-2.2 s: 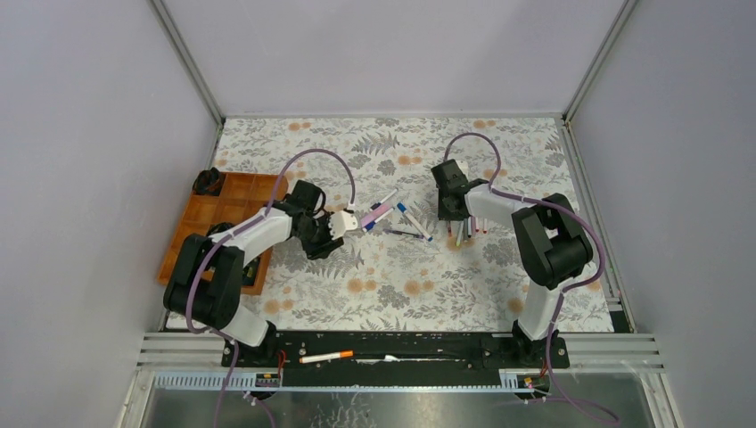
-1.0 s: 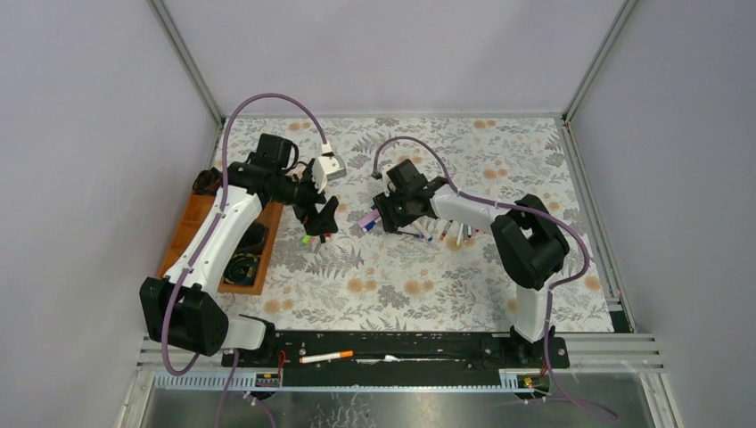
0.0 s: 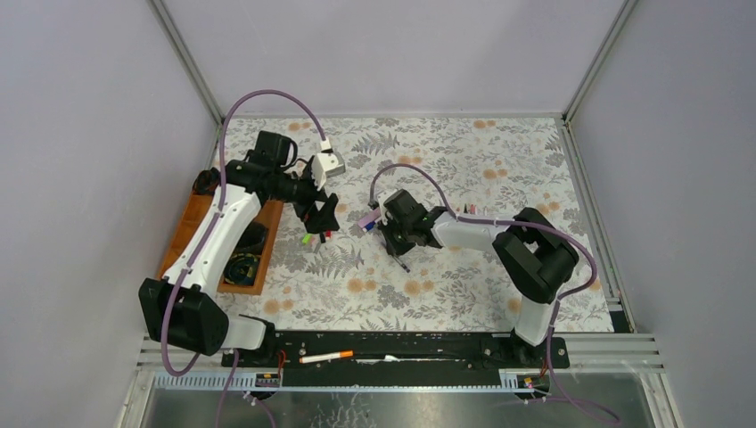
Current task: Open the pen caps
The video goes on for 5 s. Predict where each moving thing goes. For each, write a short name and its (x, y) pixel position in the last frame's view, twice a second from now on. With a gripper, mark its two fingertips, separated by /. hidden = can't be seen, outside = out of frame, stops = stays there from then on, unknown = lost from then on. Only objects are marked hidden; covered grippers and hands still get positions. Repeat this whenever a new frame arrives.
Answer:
thin dark pen: (397, 258) (386, 268) (369, 272) (370, 265) (372, 264) (375, 259) (396, 262) (430, 222) (438, 220) (444, 220) (450, 224)
robot's left gripper: (327, 201)/(339, 226) (336, 233)/(336, 262) (346, 246)/(342, 271) (345, 264)/(345, 264) (347, 262)/(347, 262) (339, 247)/(339, 247) (312, 235)/(312, 235) (324, 256)/(324, 256) (322, 245)/(326, 262) (336, 216)/(343, 240) (339, 210)/(346, 235)
robot's right gripper: (390, 250)/(390, 250) (372, 264)/(372, 264) (357, 264)/(357, 264) (357, 261)/(357, 261) (360, 267)/(360, 267) (363, 259)/(363, 259) (388, 265)/(388, 265) (427, 220)/(427, 220) (441, 215)/(441, 215) (442, 214)/(447, 215) (449, 219)/(454, 220)

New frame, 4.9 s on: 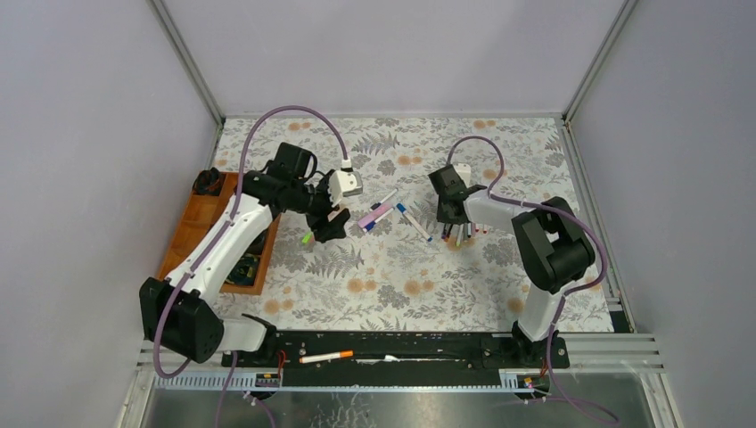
white marker with light blue end: (415, 222) (415, 222) (415, 222) (409, 233) (389, 247) (380, 260) (376, 268) (377, 268) (413, 264) (434, 235) (438, 226)
light blue cap: (402, 208) (402, 208) (402, 208) (398, 216) (374, 228) hidden (351, 261) hidden hidden hidden hidden
robot's left gripper: (339, 210)/(346, 235) (335, 207)/(345, 235) (327, 202)/(340, 231) (329, 203)/(341, 233) (343, 225)/(344, 258) (355, 240)/(350, 269) (350, 265)/(349, 266) (348, 262)/(347, 265) (317, 236)/(317, 239) (318, 257)/(318, 260) (318, 247)/(320, 263)
robot's right gripper: (447, 217)/(452, 218) (438, 217)/(454, 217) (405, 227)/(422, 223) (411, 235)/(411, 235) (390, 251)/(390, 251) (376, 269)/(376, 269) (370, 270)/(373, 269) (362, 277)/(364, 277) (394, 273)/(396, 273) (423, 241)/(426, 241) (435, 229)/(438, 229)

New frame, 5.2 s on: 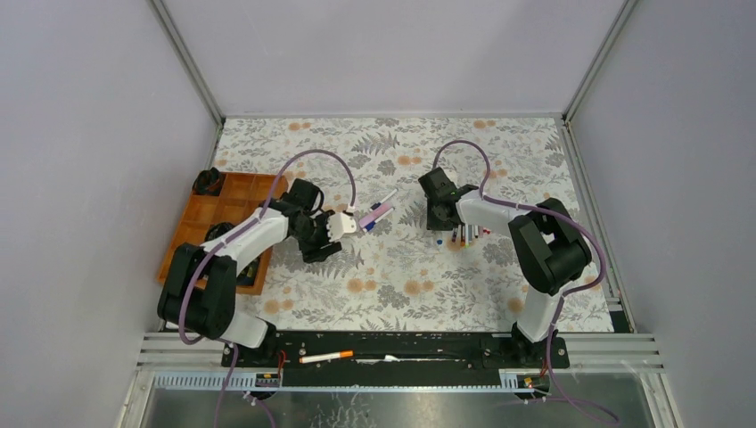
slim white pen: (384, 199) (384, 199) (384, 199) (384, 199) (384, 199) (388, 196) (408, 189) (421, 195) (421, 200) (403, 193) (370, 187)
slim blue and white cap: (376, 206) (376, 206) (376, 206) (376, 206) (376, 206) (382, 204) (406, 200) (419, 206) (419, 211) (400, 204) (367, 199)
white marker with dark blue tip: (379, 220) (379, 220) (379, 220) (379, 220) (379, 220) (382, 223) (391, 232) stops
pink highlighter: (374, 215) (374, 215) (374, 215) (374, 215) (374, 215) (378, 217) (390, 224) stops
robot's left gripper: (321, 241)/(325, 260) (336, 211)/(342, 233) (330, 202)/(341, 231) (327, 201)/(341, 228) (326, 200)/(339, 228) (324, 198)/(338, 227) (323, 200)/(337, 229) (323, 200)/(337, 229) (326, 201)/(339, 230) (330, 194)/(347, 218) (353, 197)/(363, 219)
robot's right gripper: (434, 227)/(439, 227) (435, 226)/(442, 226) (432, 217)/(444, 217) (393, 187)/(407, 187) (384, 192)/(396, 194) (386, 190)/(391, 190) (410, 182)/(412, 182) (420, 189)/(425, 190) (423, 193)/(423, 193) (409, 176)/(409, 176) (369, 178)/(369, 178)

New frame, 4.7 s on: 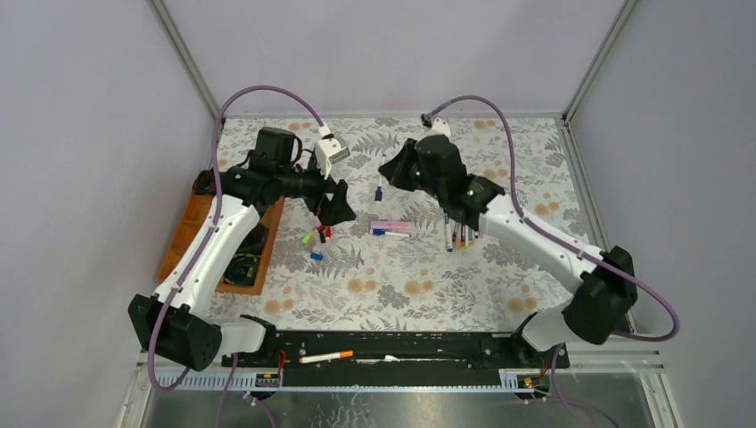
slim white pen: (380, 183) (360, 190) (360, 189) (362, 209) (363, 229) (363, 242) (362, 247) (389, 253) (430, 230) (433, 221) (433, 224)
slim blue and white cap: (378, 195) (357, 202) (357, 201) hidden hidden hidden hidden hidden hidden (339, 257) (339, 257)
robot's left gripper: (341, 191)/(356, 215) (355, 202)/(365, 221) (358, 205)/(362, 211) (352, 208)/(352, 208) (337, 245)/(337, 245) (338, 249)/(338, 249) (336, 248)/(336, 248) (311, 239)/(311, 239) (320, 255)/(320, 255) (321, 246)/(322, 258) (329, 222)/(332, 240)
robot's right gripper: (384, 168)/(384, 168) (362, 176)/(362, 176) (362, 176)/(362, 176) (359, 164)/(375, 168) (367, 203)/(379, 206) (345, 245)/(353, 248) (348, 252)/(348, 252) (381, 261)/(381, 261) (422, 230)/(422, 230) (432, 221)/(432, 221) (430, 220)/(437, 220)

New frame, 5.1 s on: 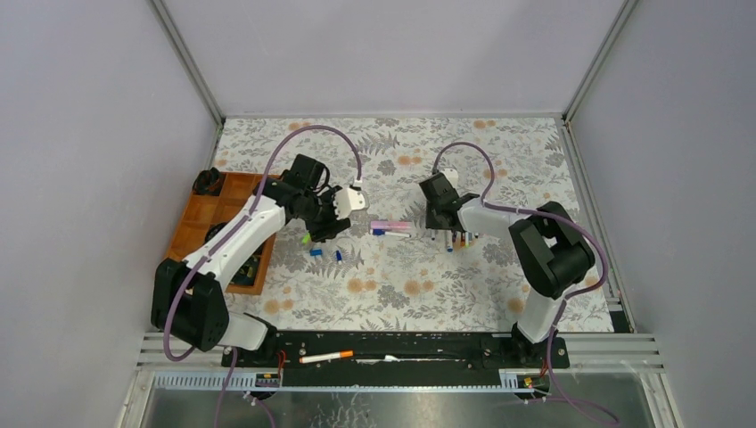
white marker with dark blue tip: (391, 233) (391, 233) (391, 233) (391, 233) (390, 235) (384, 248) (369, 266) (356, 265) stops
dark blue cap: (378, 232) (378, 232) (378, 232) (378, 232) (378, 232) (374, 239) (356, 258) (341, 257) (339, 257) hidden hidden
robot's left gripper: (330, 219)/(334, 237) (322, 203)/(330, 225) (319, 200)/(329, 225) (319, 201)/(328, 225) (316, 200)/(326, 225) (318, 205)/(325, 231) (329, 232)/(328, 258) (341, 248)/(337, 273) (344, 260)/(343, 266) stops
robot's right gripper: (432, 222)/(440, 222) (432, 219)/(442, 218) (391, 238)/(402, 232) (385, 235)/(395, 227) (387, 238)/(392, 234) (385, 247)/(385, 247) (365, 265)/(365, 265) (353, 262)/(353, 262) stops

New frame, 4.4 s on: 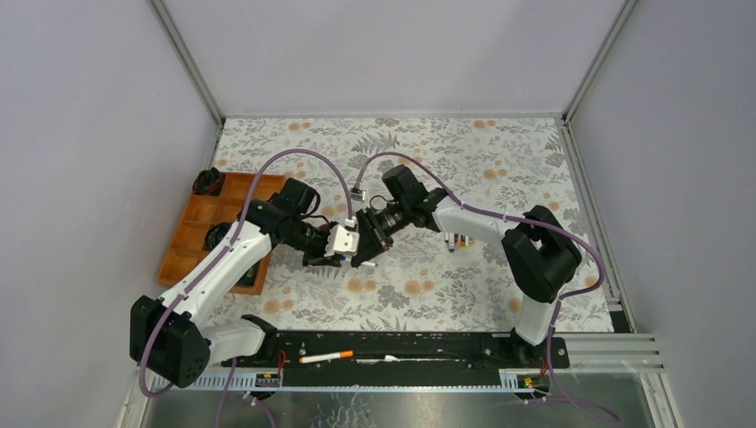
white marker with dark blue tip: (356, 260) (356, 259) (360, 256) (360, 257) (359, 259) (358, 260) (364, 269) (397, 281) (428, 229) (430, 216) (431, 218)
robot's left gripper: (343, 261)/(342, 266) (343, 262)/(341, 266) (324, 238)/(323, 242) (332, 238)/(329, 257) (351, 247)/(347, 270) (349, 261)/(349, 261) (347, 261)/(347, 262) (317, 247)/(317, 248) (334, 239)/(334, 241) (332, 240)/(333, 246) (336, 225)/(338, 238)
robot's right gripper: (352, 264)/(354, 264) (352, 264)/(353, 264) (367, 263)/(368, 263) (381, 266)/(383, 266) (358, 264)/(360, 264) (356, 262)/(357, 262) (361, 269)/(362, 269) (389, 287)/(390, 287) (426, 232)/(428, 232) (431, 220)/(434, 220) (431, 217)/(442, 217)

